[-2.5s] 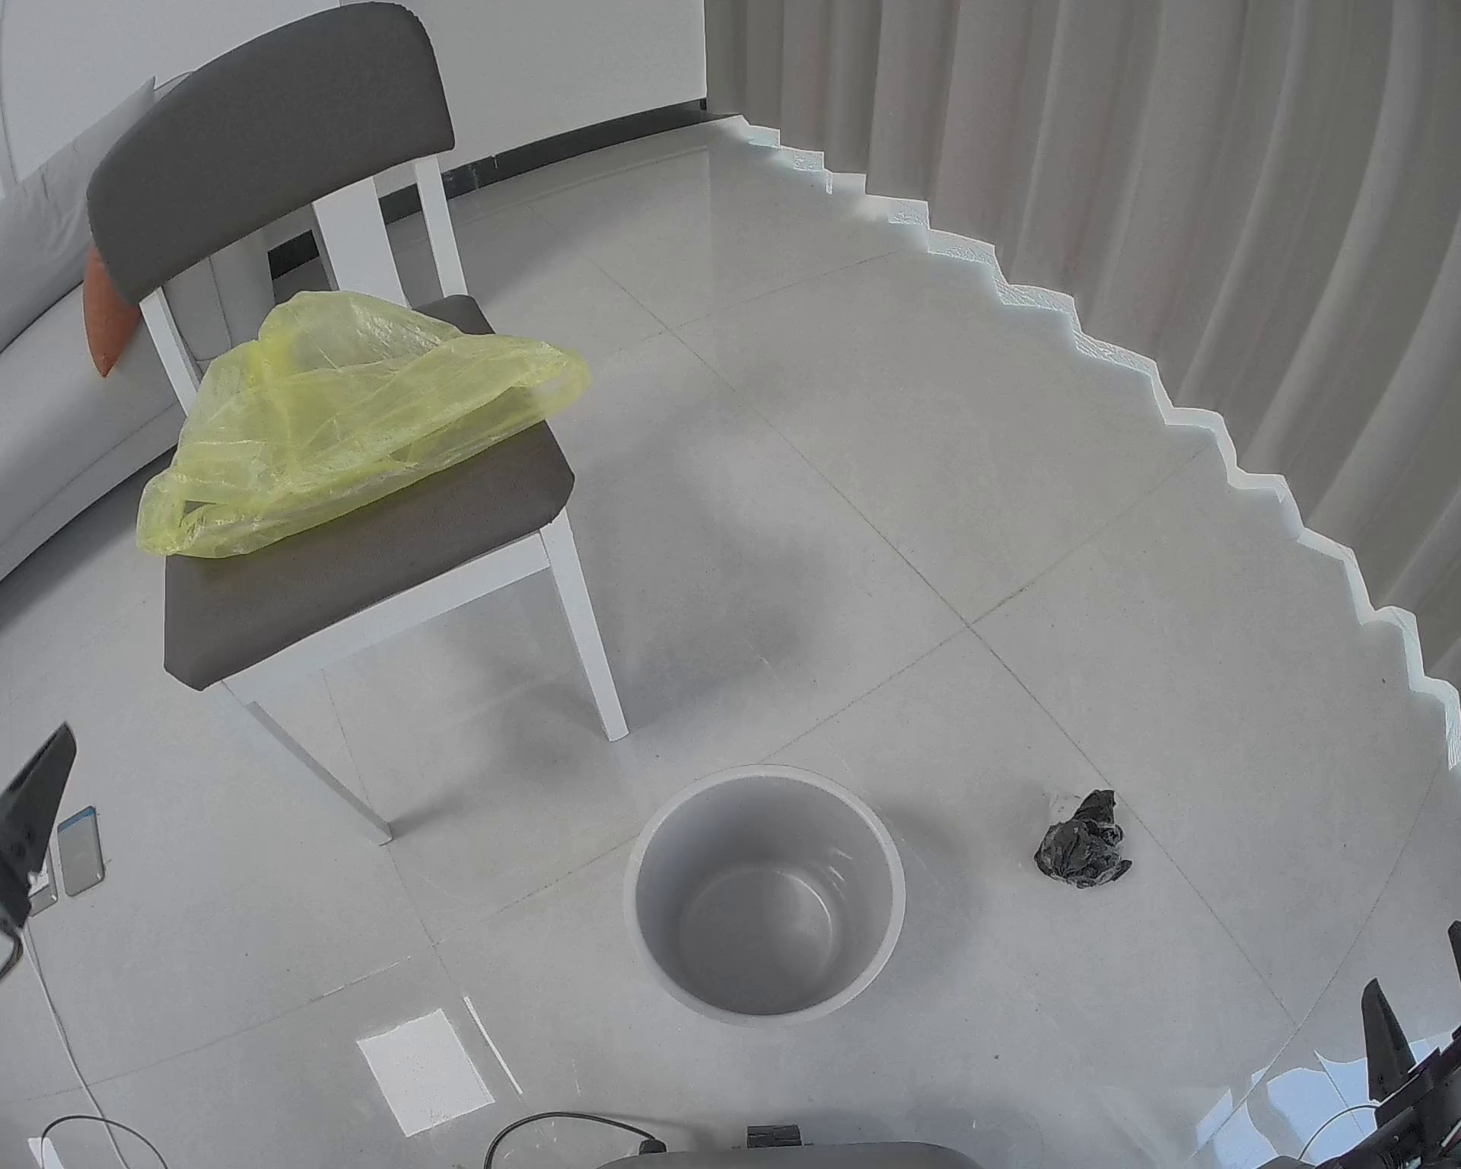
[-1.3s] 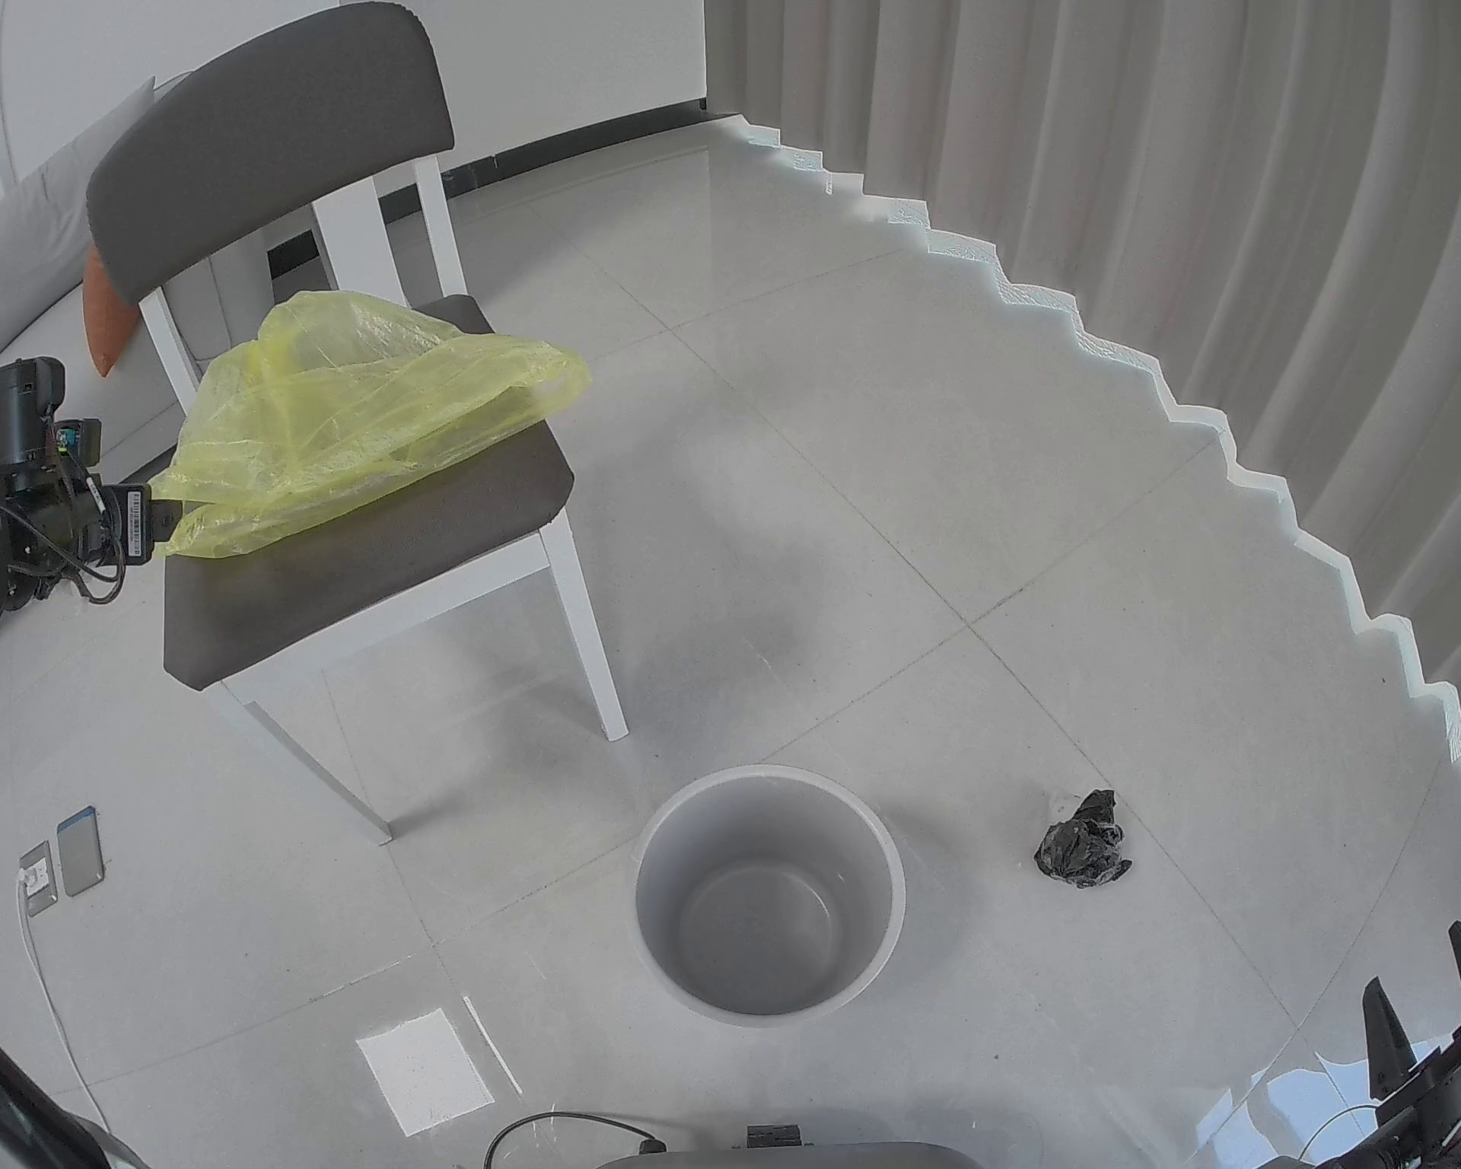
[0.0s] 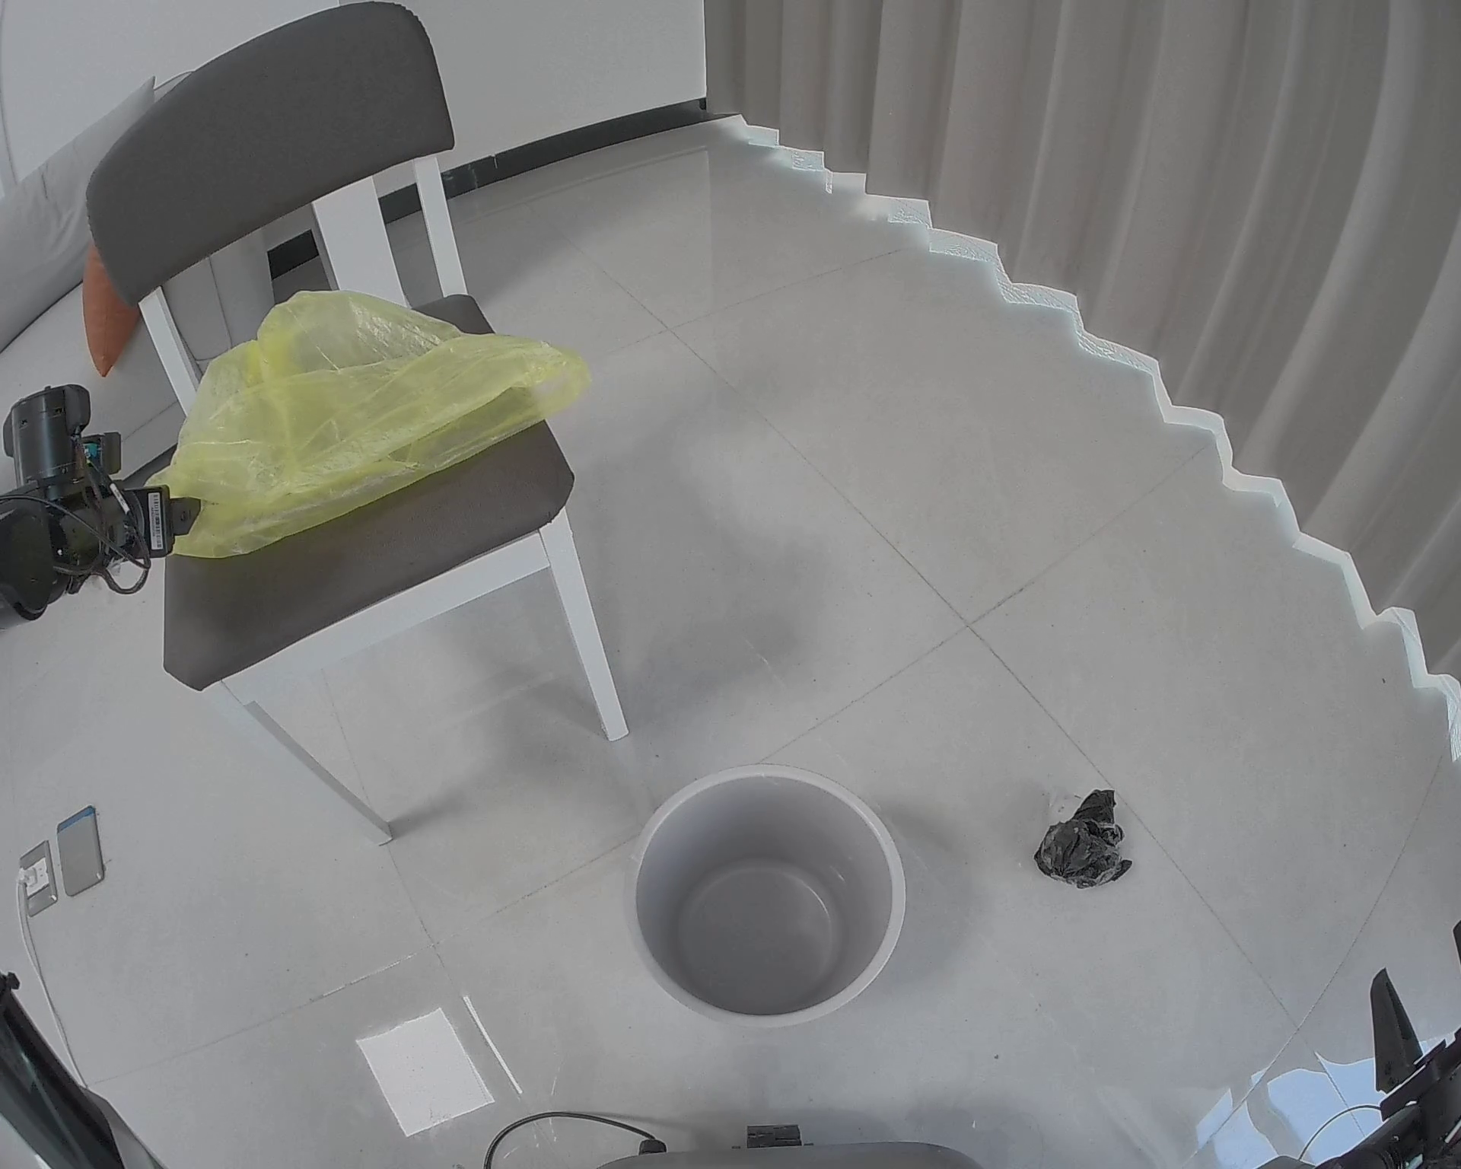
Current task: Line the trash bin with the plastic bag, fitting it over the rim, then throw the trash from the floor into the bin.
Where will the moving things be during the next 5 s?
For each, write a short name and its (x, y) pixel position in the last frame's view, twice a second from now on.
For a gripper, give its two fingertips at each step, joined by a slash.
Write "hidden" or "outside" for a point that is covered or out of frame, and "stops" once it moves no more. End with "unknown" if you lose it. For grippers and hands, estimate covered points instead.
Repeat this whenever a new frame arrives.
yellow plastic bag: (347, 418) (331, 431) (373, 397) (515, 322) (760, 369) (860, 405) (862, 443) (874, 463) stops
robot's left gripper: (111, 520)/(194, 514) (131, 515)/(135, 514) (192, 383)/(197, 382) (447, 119)/(455, 117) (630, 47)/(640, 51) (699, 123)/(710, 131) (700, 78)/(711, 84) (714, 56)/(726, 61) (718, 37)/(729, 42) (729, 18)/(741, 23) (765, 38)/(777, 43)
robot's right gripper: (1386, 970)/(1459, 926) (1387, 969)/(1459, 924) outside (1452, 753)/outside (1327, 604)/(1380, 588) (1329, 527)/(1377, 540) (1291, 672)/(1335, 650) (1261, 804)/(1306, 750) (1194, 822)/(1247, 765) (1155, 779)/(1215, 731) (1116, 769)/(1159, 743)

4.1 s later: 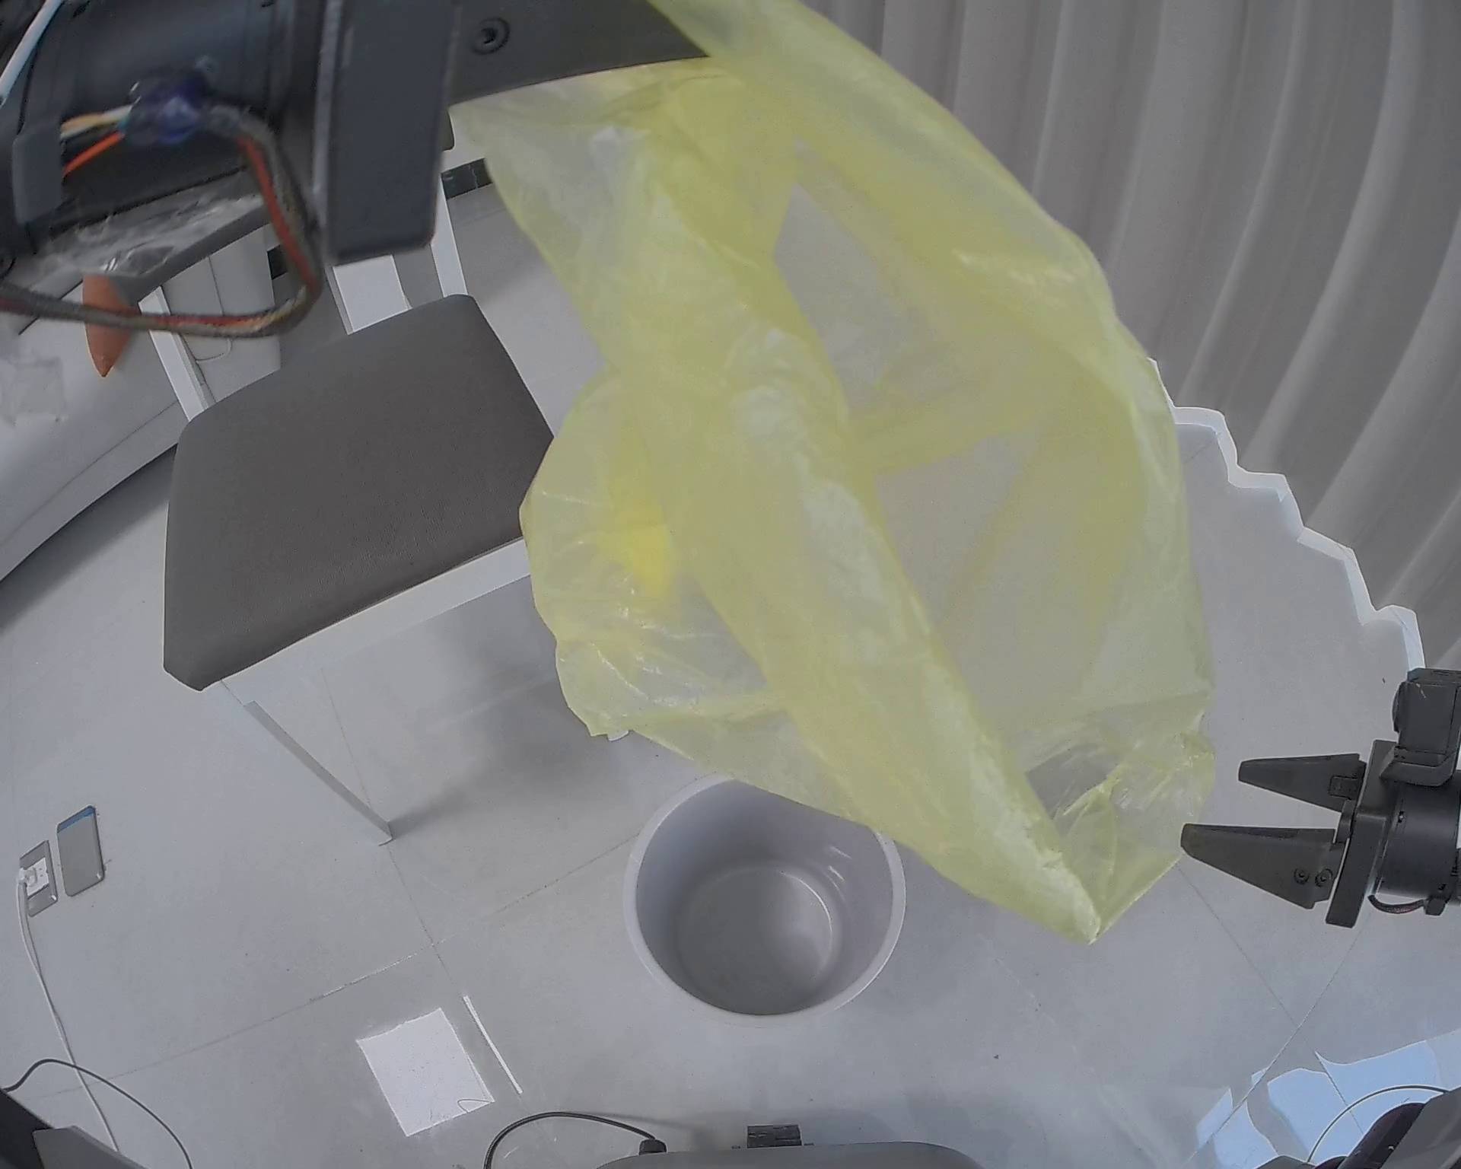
yellow plastic bag: (856, 459) (861, 462) (866, 465) (866, 500) (848, 662) (812, 804) (785, 846) (768, 895) (763, 932) (770, 937) (784, 941)
robot's left gripper: (717, 32)/(729, 37) (737, 15)/(749, 19) (767, 45)/(780, 50) (700, 115)/(711, 117) (613, 475)/(622, 476) (625, 676)/(633, 677) (627, 717)/(634, 717) (607, 793)/(613, 793) (568, 882)/(574, 883) (621, 824)/(627, 824) (624, 843)/(630, 843)
robot's right gripper: (1191, 828)/(1245, 770) (1138, 771)/(1201, 726) (1129, 760)/(1145, 750) (1119, 748)/(1122, 746) (1080, 725)/(1084, 724) (1012, 798)/(1016, 797) (976, 840)/(980, 839) (950, 880)/(954, 878) (966, 937)/(970, 936) (970, 947)/(973, 946) (979, 950)/(983, 948)

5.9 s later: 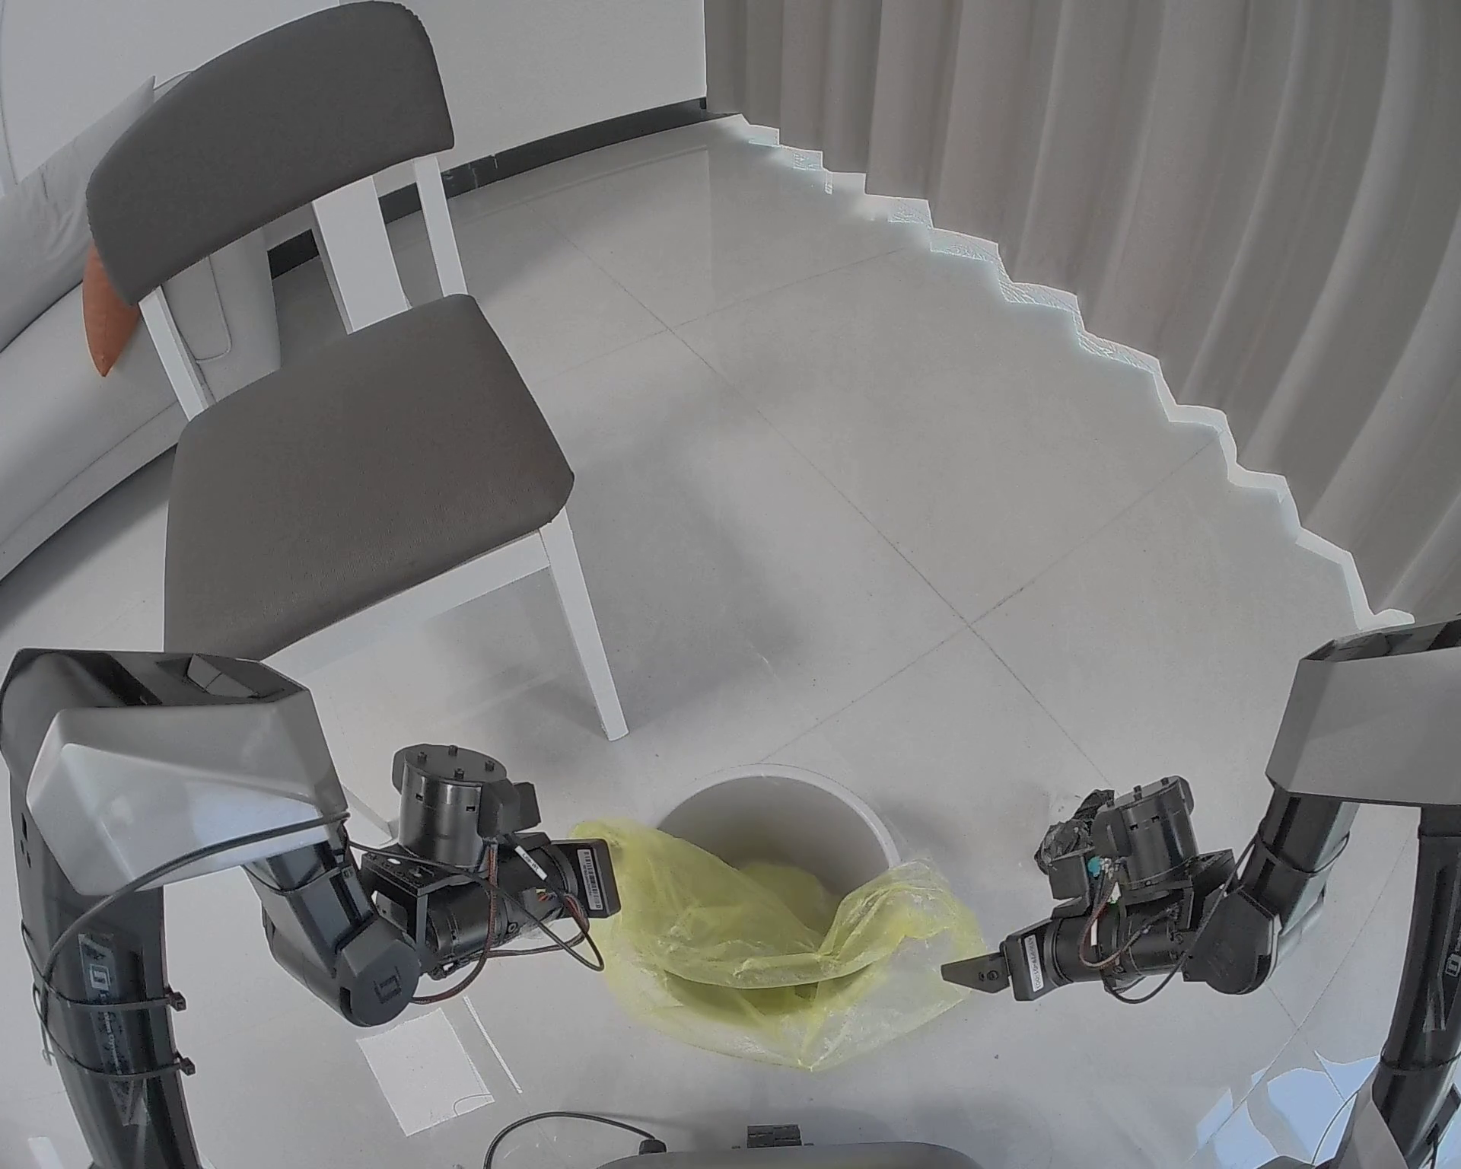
yellow plastic bag: (769, 943) (764, 937) (759, 930) (756, 929) (756, 929) (756, 929) (757, 925) (762, 909) (774, 888) (783, 873) (785, 872)
robot's left gripper: (615, 854)/(620, 853) (591, 850)/(653, 850) (570, 841)/(670, 841) (543, 813)/(648, 814) (496, 761)/(602, 755) (476, 751)/(580, 741) (456, 752)/(557, 739) (416, 762)/(518, 747) (407, 773)/(509, 756) stops
robot's right gripper: (948, 968)/(1030, 936) (913, 931)/(998, 875) (787, 988)/(865, 887) (762, 1002)/(821, 895) (745, 975)/(795, 871) (746, 958)/(781, 877) (771, 915)/(773, 910) (780, 809)/(783, 804) (792, 725)/(795, 720) (800, 701)/(803, 696) (763, 724)/(821, 628)

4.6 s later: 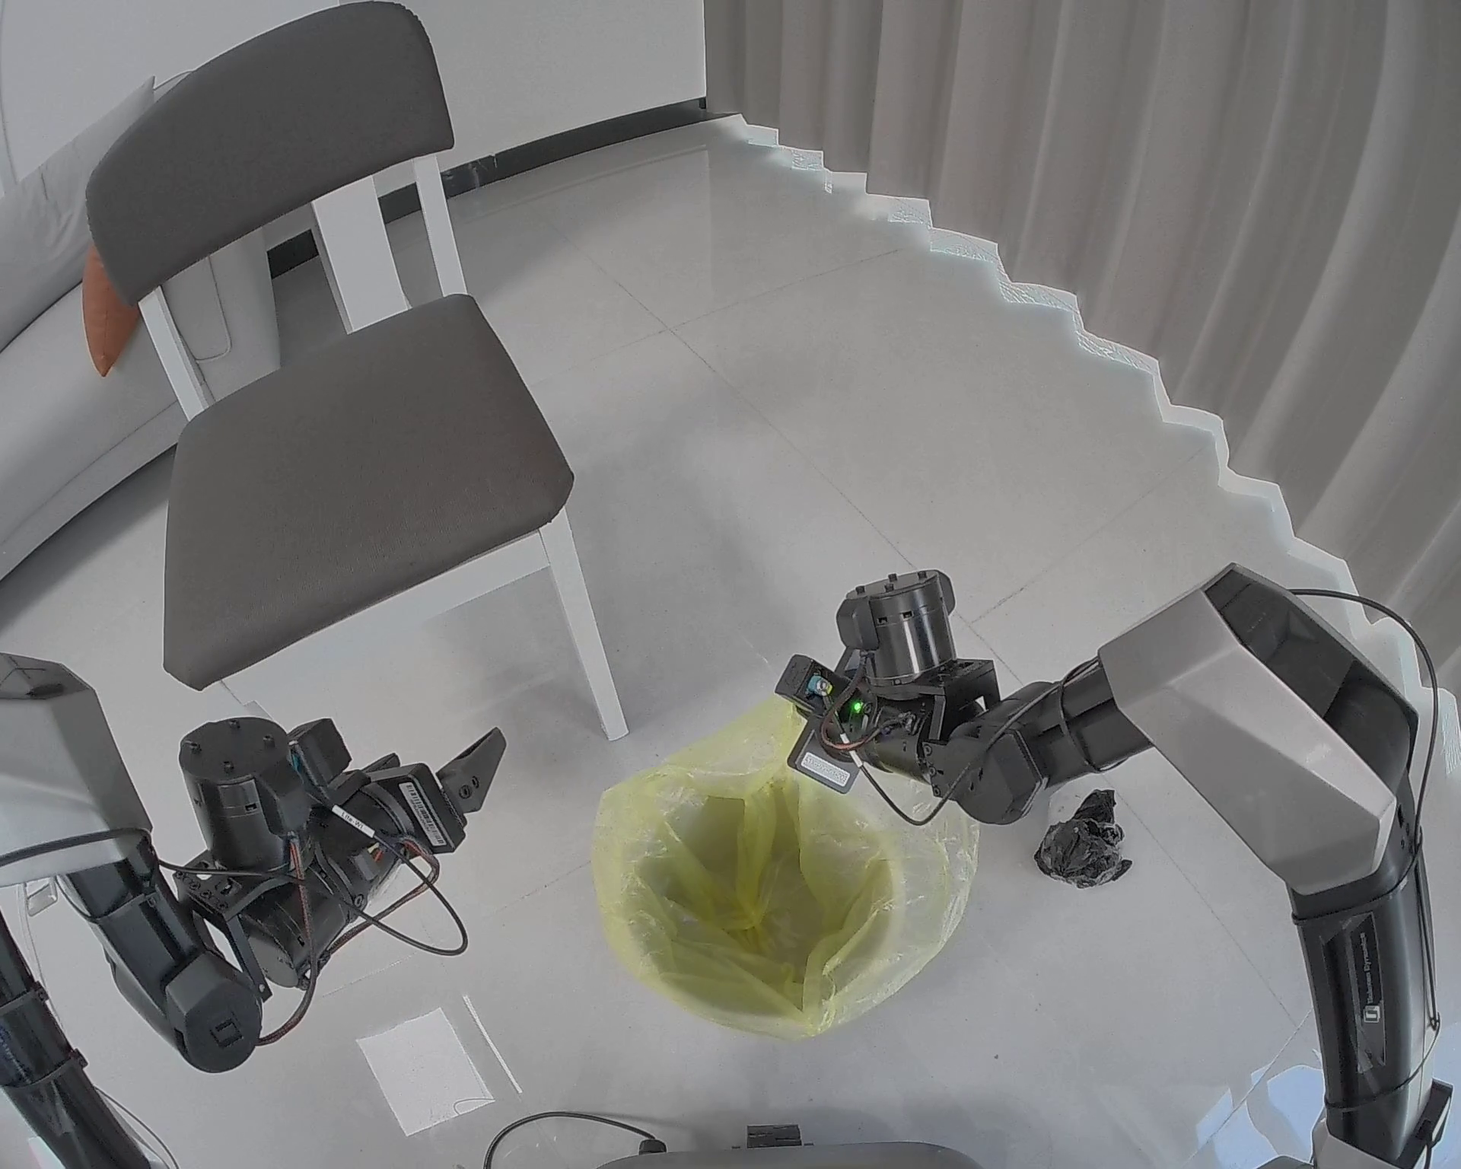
robot's left gripper: (401, 765)/(501, 746) (407, 783)/(508, 767) (416, 767)/(516, 750) (429, 756)/(531, 741) (461, 756)/(561, 752) (532, 771)/(630, 779) (554, 794)/(648, 806) (542, 805)/(631, 815) (541, 817)/(628, 824) (509, 845)/(597, 858) (489, 839)/(579, 854)
robot's right gripper: (799, 701)/(803, 695) (764, 720)/(823, 625) (836, 665)/(901, 580) (813, 739)/(887, 667) (855, 752)/(939, 693) (925, 813)/(1008, 750) (932, 855)/(1012, 788) (932, 859)/(1009, 795) (919, 885)/(991, 823) (938, 916)/(1007, 851) (954, 883)/(1027, 815)

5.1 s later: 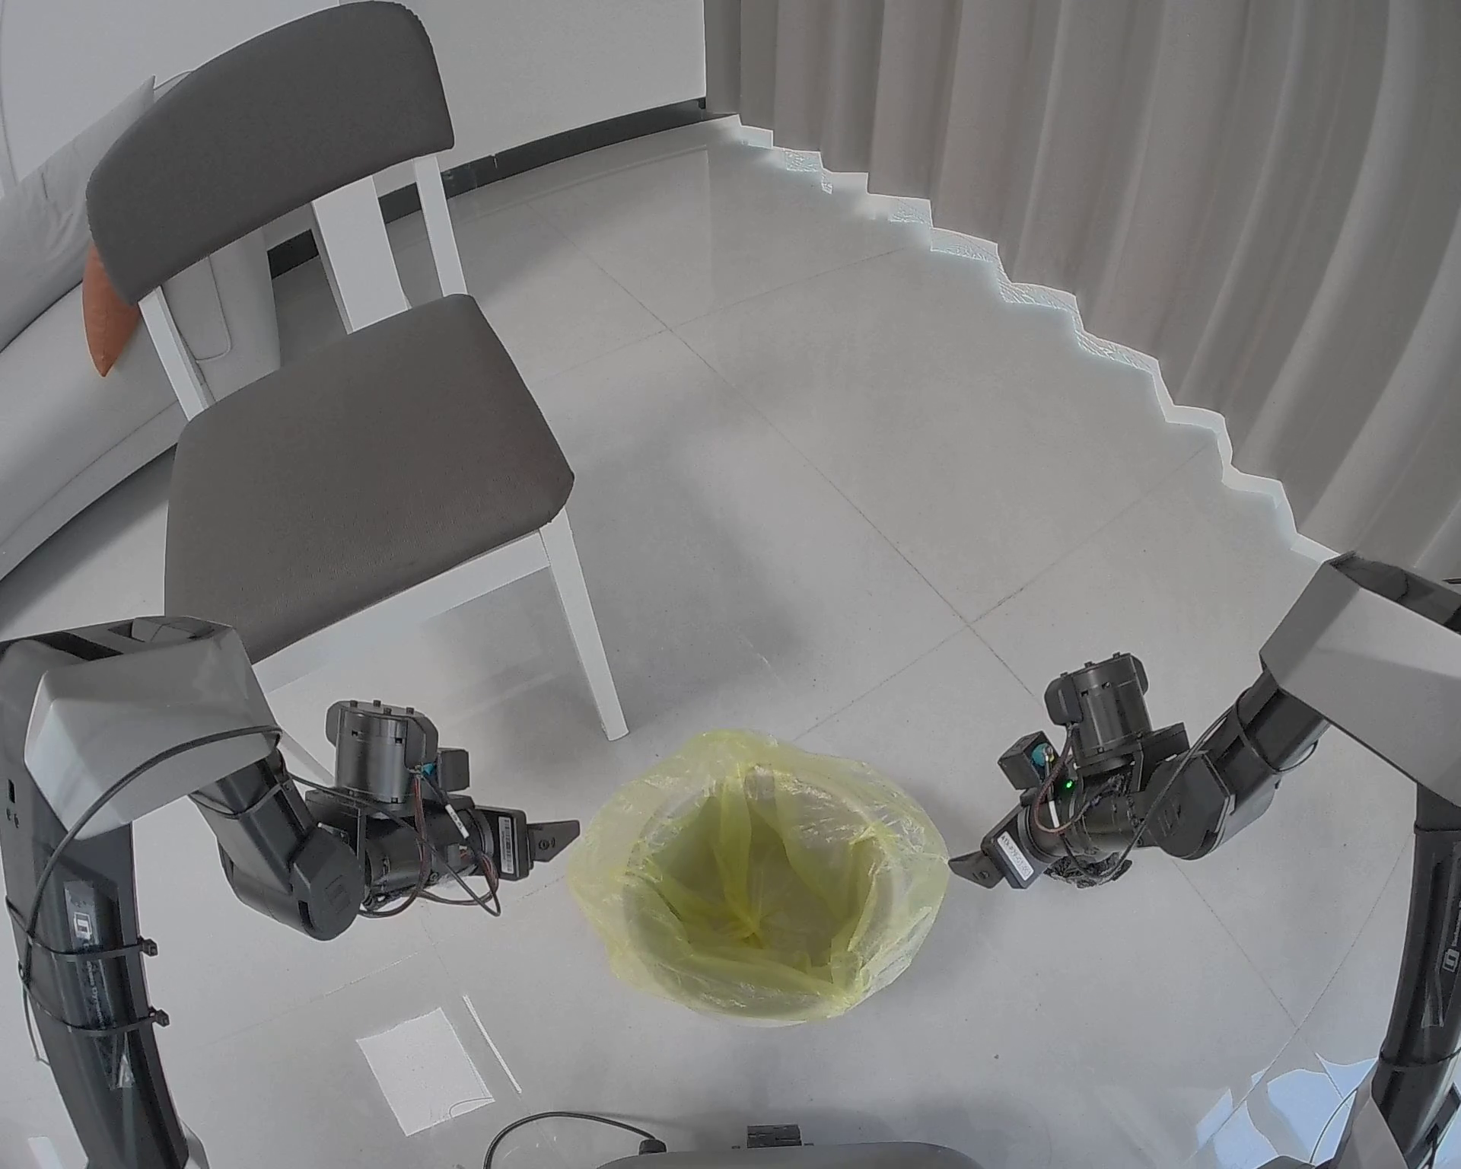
robot's left gripper: (487, 821)/(576, 834) (563, 765)/(654, 780) (558, 796)/(645, 816) (526, 805)/(613, 820) (475, 782)/(561, 793) (530, 757)/(625, 783) (577, 756)/(675, 798) (564, 754)/(661, 796) (514, 742)/(609, 783) (496, 755)/(589, 796) (502, 759)/(595, 801)
robot's right gripper: (955, 860)/(1029, 792) (963, 848)/(1040, 784) (973, 845)/(1050, 782) (979, 840)/(1058, 776) (959, 841)/(1039, 769) (915, 850)/(992, 785) (901, 895)/(972, 833) (910, 856)/(989, 784) (784, 915)/(862, 815) (729, 984)/(795, 886) (737, 1009)/(793, 921)

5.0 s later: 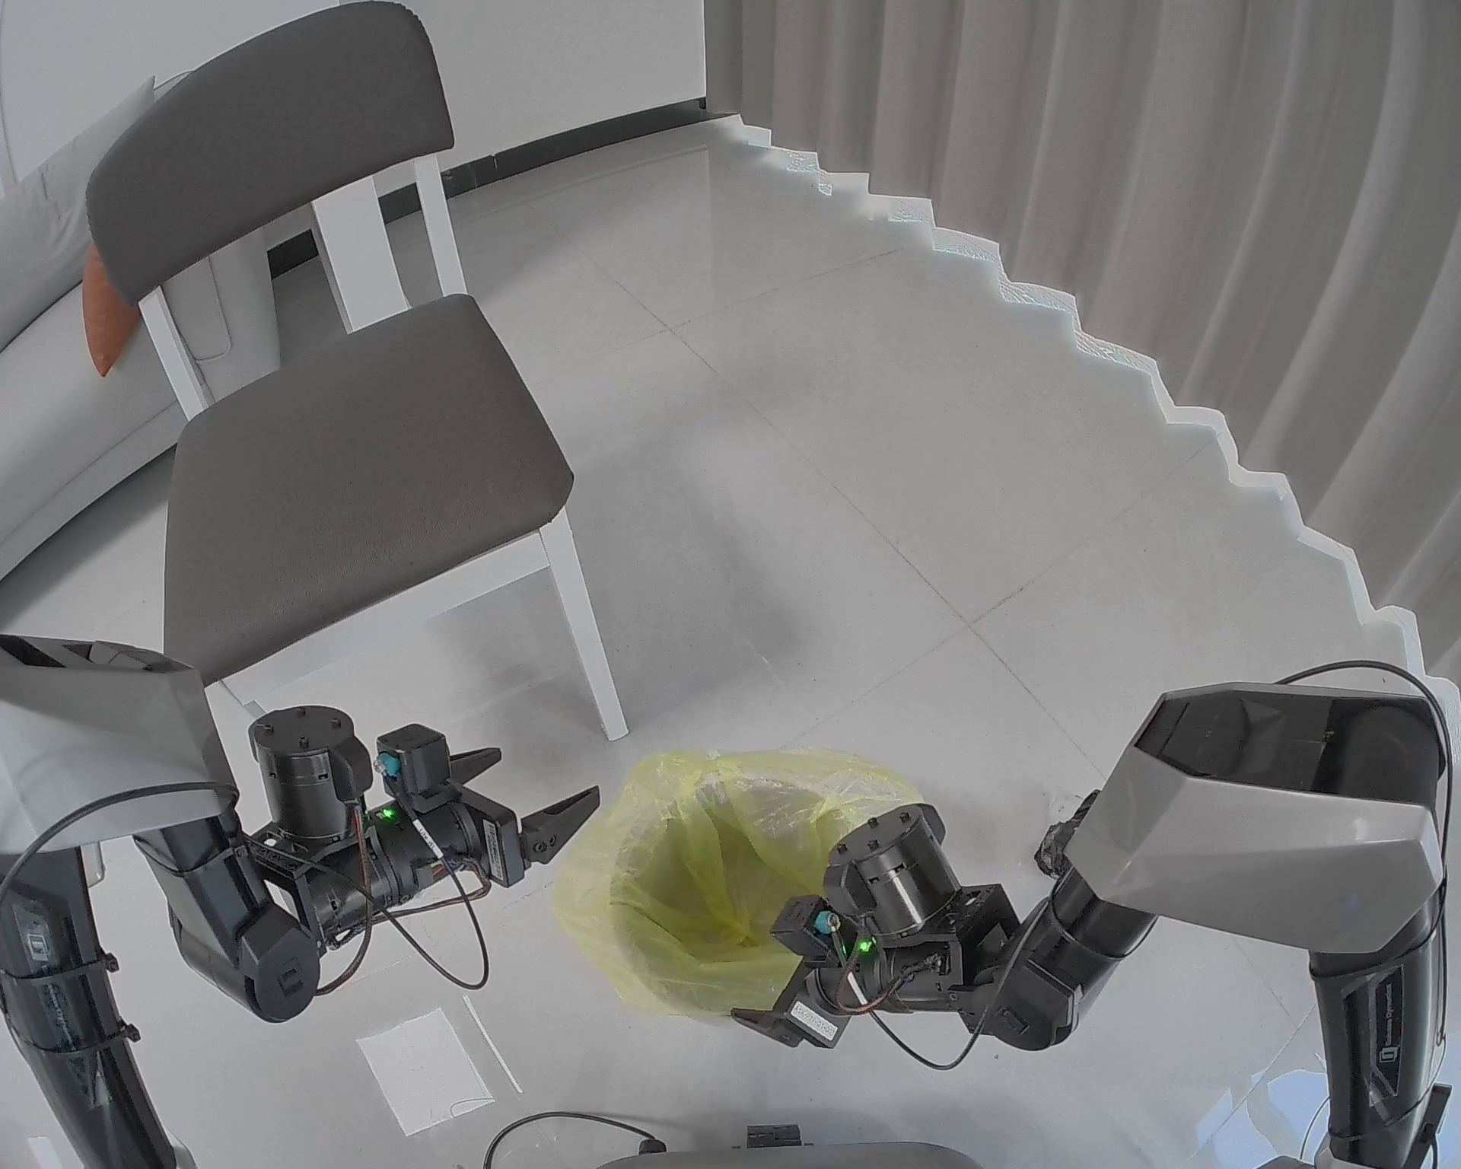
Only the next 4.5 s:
yellow plastic bag: (742, 879) (748, 891) (753, 904) (764, 911) stops
robot's left gripper: (502, 759)/(595, 801) (503, 757)/(597, 798) (512, 786)/(607, 827) (522, 793)/(617, 835) (526, 794)/(622, 836) (529, 791)/(625, 835) (433, 713)/(531, 731) (400, 734)/(500, 745) (417, 747)/(518, 760) (412, 755)/(513, 767)
robot's right gripper: (737, 1009)/(793, 921) (774, 1010)/(777, 1005) (779, 1047)/(781, 1042) (810, 1072)/(813, 1067) (803, 1070)/(809, 1058) (793, 1125)/(839, 1015) (810, 993)/(881, 881) (863, 926)/(937, 830) (817, 964)/(902, 878) (866, 951)/(888, 927)

